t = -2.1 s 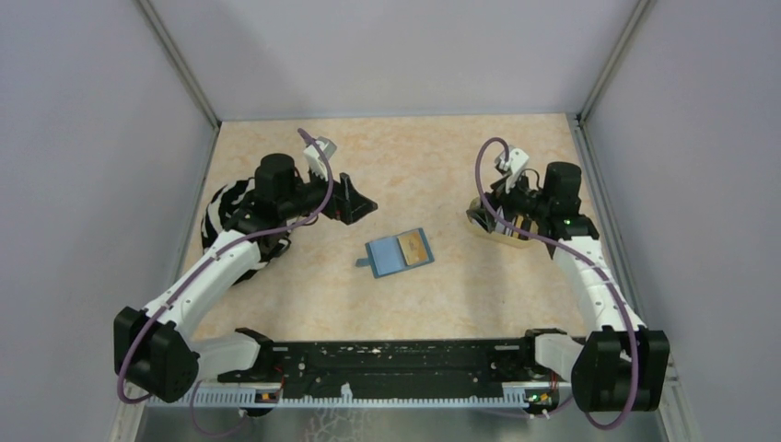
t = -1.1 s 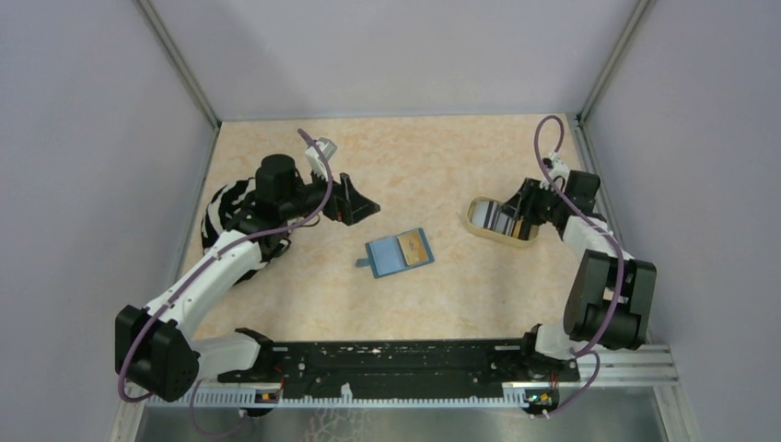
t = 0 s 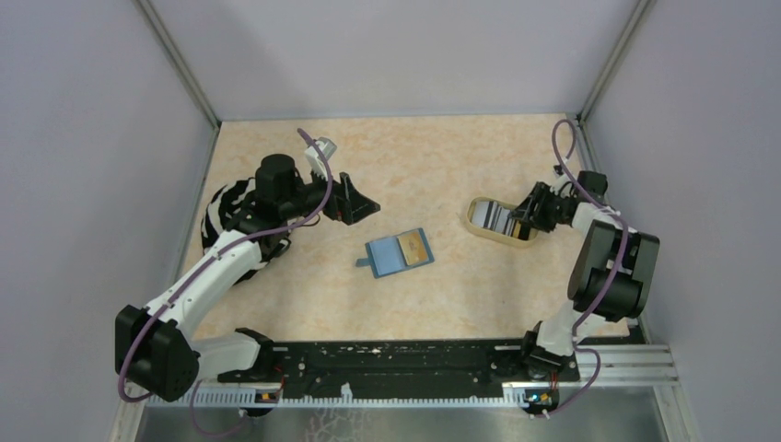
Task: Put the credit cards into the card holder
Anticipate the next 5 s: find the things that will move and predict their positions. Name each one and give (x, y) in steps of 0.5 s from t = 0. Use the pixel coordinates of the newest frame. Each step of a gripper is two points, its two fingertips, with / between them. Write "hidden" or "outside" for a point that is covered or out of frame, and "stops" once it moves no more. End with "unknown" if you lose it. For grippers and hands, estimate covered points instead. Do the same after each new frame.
robot's right gripper: (510, 215)/(519, 221) (506, 215)/(516, 222) (502, 212)/(511, 220) (498, 208)/(504, 214) (495, 210)/(498, 214) (498, 213)/(507, 220) (503, 211)/(517, 219) (497, 210)/(508, 220) (494, 207)/(500, 214) (490, 206)/(498, 216) (495, 210)/(506, 220)

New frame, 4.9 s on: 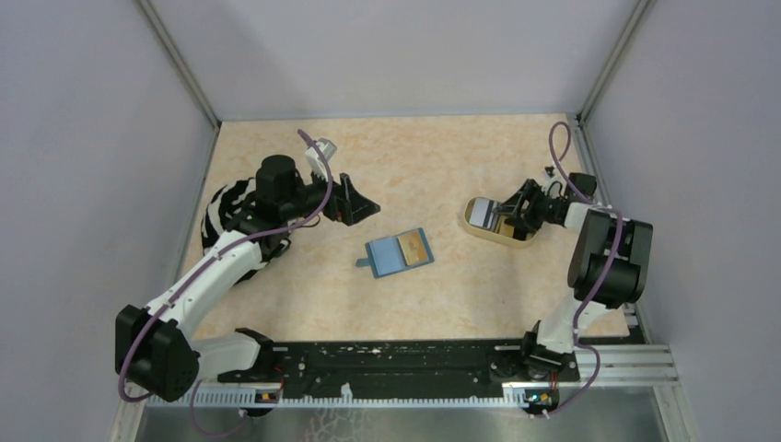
robot's right gripper: (493, 211)/(504, 220) (492, 211)/(506, 218) (481, 213)/(495, 217) (496, 210)/(498, 211) (481, 211)/(500, 217) (482, 212)/(492, 214) (481, 211)/(491, 211) (479, 210)/(487, 208) (476, 212)/(488, 208) (476, 216)/(489, 214) (476, 216)/(488, 218)

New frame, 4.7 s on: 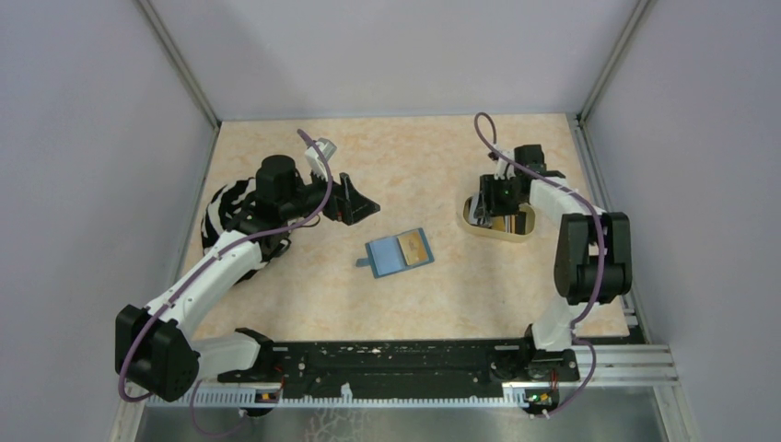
grey card with black stripe: (483, 214) (486, 214) (487, 214) (487, 214) (491, 214) (497, 214) (504, 213) (512, 210) (509, 213) (503, 217) (501, 217)
robot's right gripper: (475, 216)/(488, 215) (474, 215)/(488, 220) (477, 216)/(485, 222) (478, 215)/(484, 220) (488, 213)/(492, 216) (495, 218)/(495, 218) (508, 216)/(508, 216) (515, 213)/(515, 213) (513, 216)/(515, 216) (506, 217)/(510, 219) (500, 218)/(506, 221)

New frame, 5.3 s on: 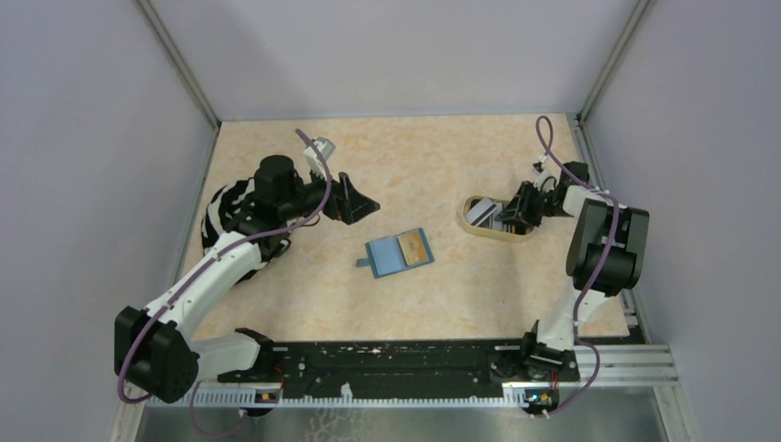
grey card with black stripe: (499, 217) (492, 215) (488, 214) (487, 214) (487, 214) (493, 216) (500, 209) (501, 202) (466, 197) (436, 205) (426, 214)
robot's left gripper: (358, 194)/(378, 204) (358, 194)/(378, 204) (358, 194)/(378, 204) (358, 194)/(378, 204) (358, 194)/(378, 204) (358, 194)/(378, 204) (358, 194)/(378, 204) (364, 197)/(381, 207) (401, 225)/(406, 226) (425, 213)/(428, 213) (427, 208)/(427, 208)
robot's right gripper: (495, 218)/(499, 221) (490, 213)/(493, 216) (478, 214)/(486, 221) (482, 215)/(488, 219) (488, 212)/(490, 214) (495, 219)/(495, 220) (516, 208)/(516, 208) (510, 199)/(510, 199) (470, 196)/(470, 196) (443, 205)/(443, 205) (436, 213)/(436, 213)

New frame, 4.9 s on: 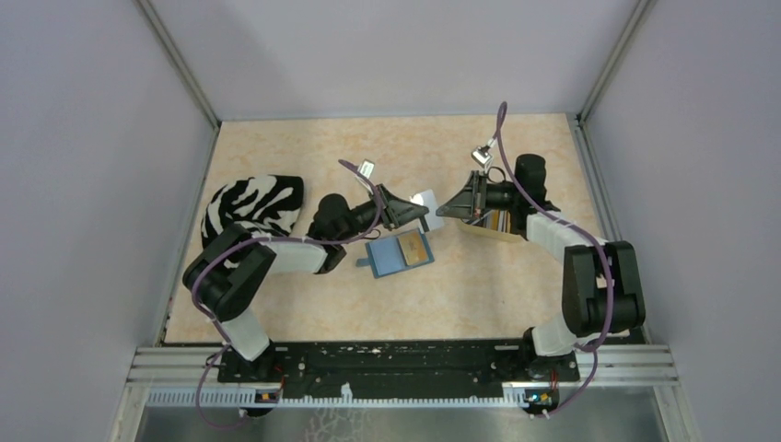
grey card with black stripe: (427, 211) (421, 234) (416, 252) (416, 252) (416, 251) (414, 248) (411, 247) (410, 249) stops
robot's left gripper: (428, 208)/(428, 208) (416, 236)/(416, 236) (418, 251)/(418, 251) (419, 256)/(419, 256) (382, 246)/(394, 261) (357, 255)/(378, 254) (354, 259)/(374, 258) (362, 258)/(374, 258) (368, 253)/(379, 254) (374, 247)/(384, 248) (376, 246)/(386, 247)
robot's right gripper: (436, 212)/(436, 212) (432, 242)/(432, 222) (424, 244)/(424, 230) (417, 249)/(417, 248) (417, 235)/(417, 235) (417, 240)/(418, 240) (412, 237)/(413, 237) (412, 241)/(413, 241) (411, 242)/(411, 242) (413, 243)/(413, 243) (414, 248)/(414, 248)

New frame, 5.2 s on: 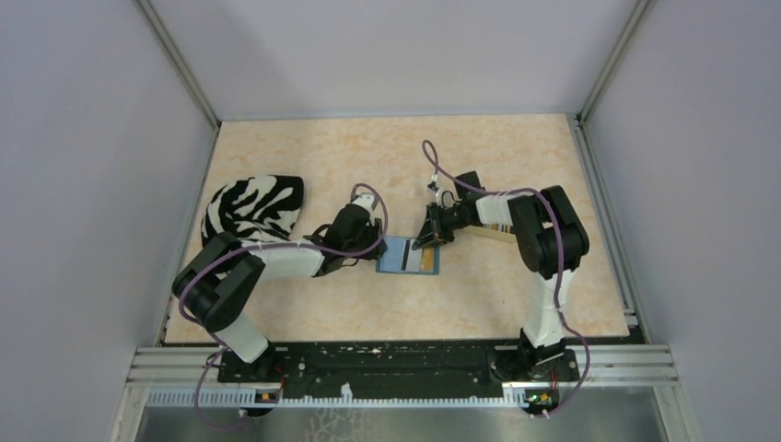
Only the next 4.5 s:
grey card with black stripe: (411, 255) (409, 254) (406, 254) (402, 254) (400, 254) hidden hidden hidden (397, 244) (395, 244)
robot's left gripper: (377, 246)/(386, 248) (376, 246)/(389, 248) (395, 244)/(405, 247) (423, 254)/(425, 254) (423, 254)/(423, 254) (416, 251)/(421, 252) (408, 250)/(417, 251) (399, 245)/(412, 248) (369, 234)/(400, 247) (347, 228)/(372, 237)
robot's right gripper: (413, 248)/(413, 248) (409, 247)/(410, 247) (409, 248)/(410, 248) (409, 248)/(410, 248) (409, 248)/(410, 248) (407, 247)/(410, 248) (407, 245)/(410, 246) (408, 241)/(413, 242) (416, 223)/(420, 220) (427, 259)/(425, 251)

